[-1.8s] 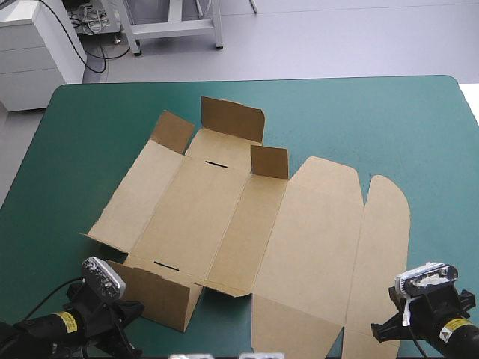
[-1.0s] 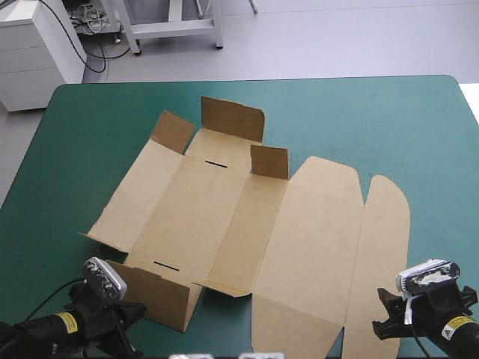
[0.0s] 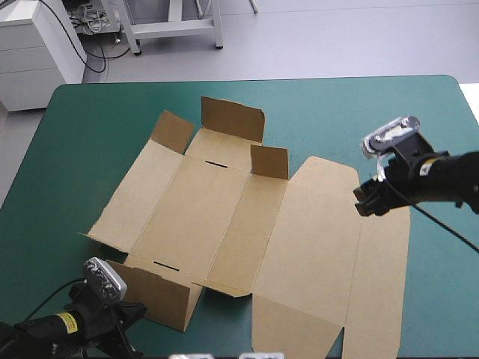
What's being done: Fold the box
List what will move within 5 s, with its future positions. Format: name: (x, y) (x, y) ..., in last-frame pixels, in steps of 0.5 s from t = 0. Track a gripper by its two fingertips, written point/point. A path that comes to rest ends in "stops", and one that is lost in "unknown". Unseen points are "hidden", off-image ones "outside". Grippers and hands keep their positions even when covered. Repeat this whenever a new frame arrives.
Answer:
left gripper: (145, 307)/(144, 310) (145, 307)/(144, 310) (145, 307)/(144, 310) (145, 307)/(144, 310) (145, 307)/(144, 310) (145, 307)/(144, 310) (145, 307)/(144, 310) (145, 307)/(144, 310) (145, 307)/(144, 310) (145, 307)/(144, 310) (123, 263)/(124, 266)
right gripper: (355, 193)/(384, 177) (312, 168)/(331, 152) (272, 155)/(283, 138) (265, 168)/(274, 151) (264, 164)/(268, 156) (261, 160)/(262, 156) (255, 161)/(255, 156) (252, 165)/(251, 160) (252, 172)/(250, 157) (250, 148)/(252, 129) (295, 112)/(306, 97)

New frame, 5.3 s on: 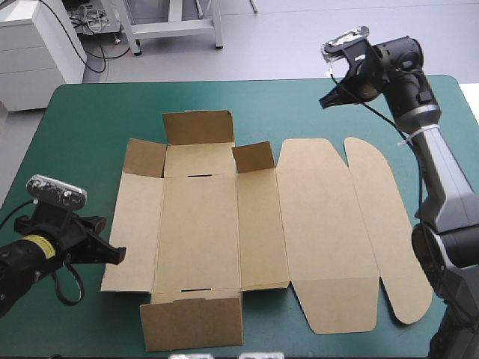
left gripper: (100, 220)/(104, 223) (64, 193)/(67, 196) (28, 165)/(30, 169) (3, 151)/(9, 153) (17, 179)/(38, 170) (32, 207)/(67, 188) (69, 238)/(102, 222) (103, 262)/(133, 248) (126, 260)/(147, 246) (142, 253)/(145, 249) (143, 247)/(146, 243)
right gripper: (341, 88)/(359, 76) (374, 120)/(396, 110) (407, 151)/(433, 143) (433, 175)/(461, 168) stops

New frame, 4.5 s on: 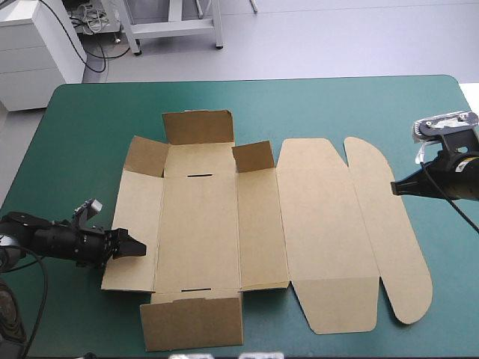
brown cardboard box: (260, 229) (263, 226) (265, 224) (275, 215) (259, 208) (250, 218) (250, 230) (246, 243) (242, 252) stops
left gripper: (142, 254)/(145, 250) (143, 247)/(146, 243) (144, 240)/(147, 237) (168, 187)/(172, 185) (191, 127)/(195, 132) (209, 124)/(211, 129) (209, 142)/(210, 148) (202, 159)/(203, 166) (203, 164)/(203, 170) (208, 160)/(209, 167) (209, 159)/(210, 167)
right gripper: (430, 171)/(458, 164) (431, 171)/(460, 165) (433, 172)/(461, 166) (440, 177)/(469, 170) (440, 175)/(469, 168) (440, 174)/(469, 167) (437, 169)/(467, 164) (432, 164)/(464, 159) (426, 159)/(459, 155) (423, 157)/(455, 152) (395, 136)/(420, 128)

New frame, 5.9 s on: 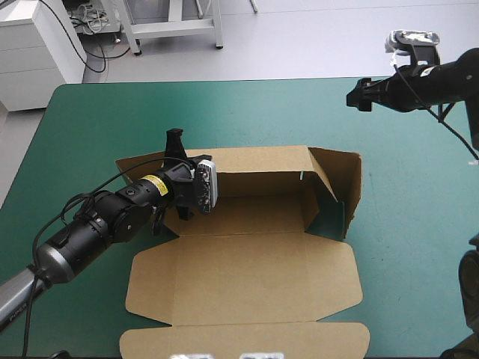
brown cardboard box: (243, 254) (242, 254) (242, 254) (240, 254) (239, 255) (238, 255) (233, 266) (234, 268) (237, 266) (251, 263) (253, 261)
left gripper: (211, 158)/(212, 165) (211, 158)/(212, 165) (211, 158)/(212, 165) (211, 158)/(211, 166) (210, 159)/(211, 166) (210, 160)/(211, 168) (208, 163)/(209, 171) (208, 164)/(209, 171) (209, 162)/(210, 169) (227, 162)/(229, 175) (239, 140)/(246, 177)
right gripper: (348, 102)/(362, 88) (339, 136)/(352, 124) (328, 168)/(341, 156) (309, 187)/(325, 173) (290, 205)/(309, 189) (280, 216)/(299, 198) (295, 204)/(313, 190) (301, 202)/(316, 191) (300, 197)/(311, 190) (300, 178)/(309, 173) (302, 175)/(311, 170)

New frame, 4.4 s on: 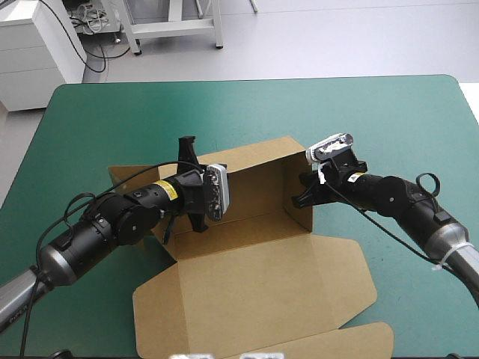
brown cardboard box: (251, 263) (251, 263) (267, 252) (284, 241) (286, 242) (282, 246) (279, 252) (282, 240) (281, 238) stops
left gripper: (225, 165)/(227, 175) (238, 140)/(246, 177) (242, 149)/(247, 173) (245, 159)/(248, 169) (197, 148)/(199, 154) (103, 140)/(106, 144) (78, 138)/(81, 141) stops
right gripper: (299, 178)/(308, 174) (301, 176)/(310, 171) (311, 167)/(319, 162) (321, 157)/(329, 154) (328, 157)/(335, 153) (331, 160)/(337, 158) (329, 161)/(336, 158) (314, 147)/(321, 145) (313, 137)/(328, 134) (317, 128)/(341, 123) (317, 140)/(344, 130)

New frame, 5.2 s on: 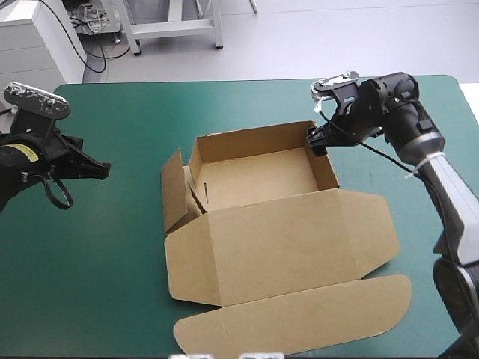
brown cardboard box: (278, 239) (278, 239) (279, 238) (290, 237) (312, 206) (321, 185) (320, 178) (312, 184) (303, 190) (298, 186) (294, 177)
left gripper: (78, 139)/(82, 142) (79, 143)/(83, 146) (82, 145)/(86, 148) (86, 146)/(90, 149) (83, 148)/(87, 151) (94, 166)/(97, 170) (113, 182)/(115, 186) (135, 172)/(137, 177) (158, 163)/(160, 167) (174, 154)/(176, 158) (187, 145)/(188, 150)
right gripper: (316, 153)/(341, 141) (310, 165)/(337, 154) (314, 169)/(330, 162) (324, 160)/(331, 157) (363, 129)/(369, 125) (390, 109)/(395, 104) (398, 101)/(404, 97) (387, 106)/(393, 102) (376, 111)/(383, 107) (366, 108)/(373, 104) (356, 100)/(363, 96)

